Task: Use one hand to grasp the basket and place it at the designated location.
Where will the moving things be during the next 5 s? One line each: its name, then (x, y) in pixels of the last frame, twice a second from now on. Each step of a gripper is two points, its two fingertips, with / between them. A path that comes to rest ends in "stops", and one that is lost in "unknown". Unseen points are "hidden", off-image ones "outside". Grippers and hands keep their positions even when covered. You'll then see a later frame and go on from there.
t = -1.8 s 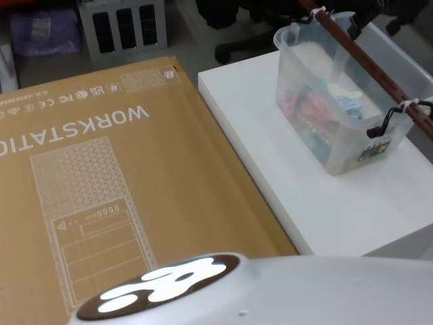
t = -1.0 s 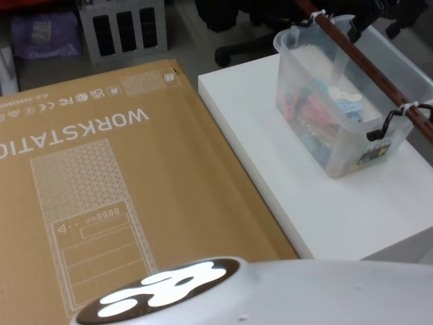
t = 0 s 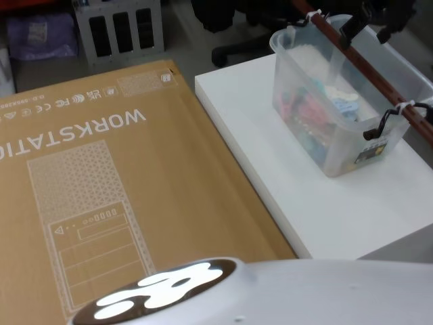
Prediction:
clear plastic basket with brown handle: (350, 93) (350, 93) (350, 93) (350, 93) (351, 91) (354, 91) (356, 87) (360, 70) (363, 53) (356, 42) (343, 40)
robot's right gripper: (371, 62)/(350, 25) (363, 76)/(342, 42) (354, 92)/(331, 61) (349, 98)/(328, 71) (345, 91)/(336, 78) (350, 83)/(349, 82) (354, 78)/(353, 77) (357, 61)/(356, 59) (364, 40)/(364, 39) (363, 22)/(362, 20) (346, 19)/(345, 17)

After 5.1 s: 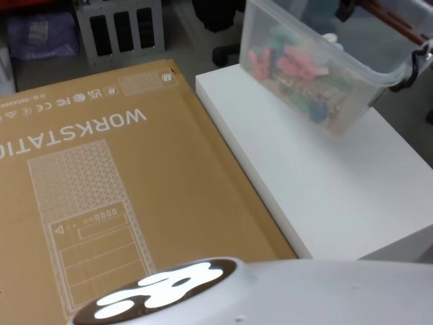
clear plastic basket with brown handle: (338, 42) (311, 56) (283, 78) (256, 106) (223, 139) (199, 164) (177, 186) (164, 209) (166, 212) stops
robot's right gripper: (340, 21)/(339, 19) (314, 32)/(313, 31) (289, 54)/(287, 54) (257, 89)/(255, 89) (230, 122)/(229, 122) (196, 152)/(194, 153) (173, 177)/(172, 177) (168, 193)/(166, 193) (170, 204)/(169, 204) (175, 208)/(172, 208) (187, 204)/(164, 210)

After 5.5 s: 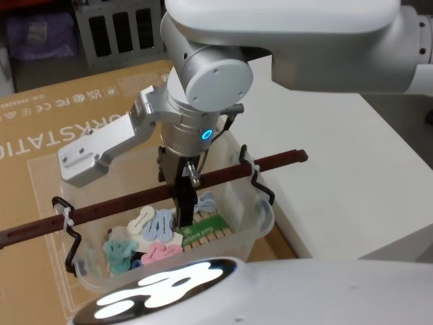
robot's right gripper: (197, 198)/(150, 208) (197, 181)/(144, 187) (210, 151)/(155, 148) (219, 132)/(164, 125) (222, 137)/(166, 131) (213, 161)/(157, 162) (200, 179)/(145, 185) (194, 197)/(142, 206) (194, 200)/(143, 210) (184, 200)/(152, 206) (174, 200)/(156, 202)

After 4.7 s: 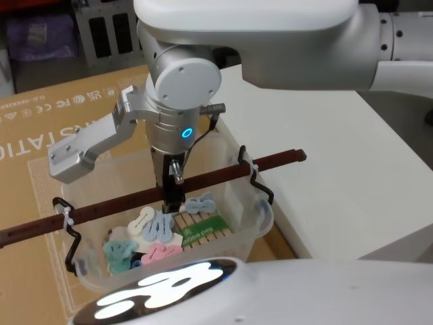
clear plastic basket with brown handle: (166, 215) (164, 213) (164, 208) (165, 202) (167, 192) (177, 170) (195, 126) (228, 82) (266, 54) (305, 46) (345, 39)
robot's right gripper: (179, 201)/(156, 205) (172, 199)/(156, 202) (170, 198)/(161, 200) (168, 193)/(167, 193) (169, 186)/(167, 186) (178, 162)/(176, 162) (198, 115)/(196, 115) (230, 58)/(229, 57) (267, 24)/(266, 23) (315, 7)/(314, 5) (345, 17)/(344, 16)

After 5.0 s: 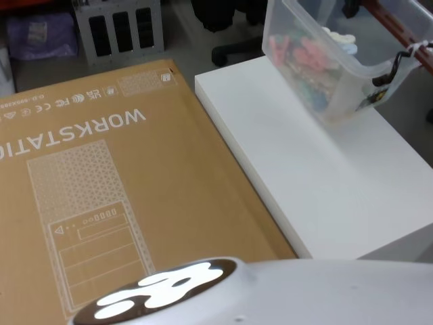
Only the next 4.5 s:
clear plastic basket with brown handle: (345, 39) (345, 59) (345, 79) (340, 87) (340, 91) stops
robot's right gripper: (345, 17)/(344, 16) (352, 46)/(351, 45) (341, 66)/(340, 65) (335, 73)/(334, 72) (334, 80)/(333, 78) (339, 85)/(328, 71) (346, 87)/(324, 60) (353, 64)/(330, 31) (362, 39)/(341, 0) (367, 31)/outside

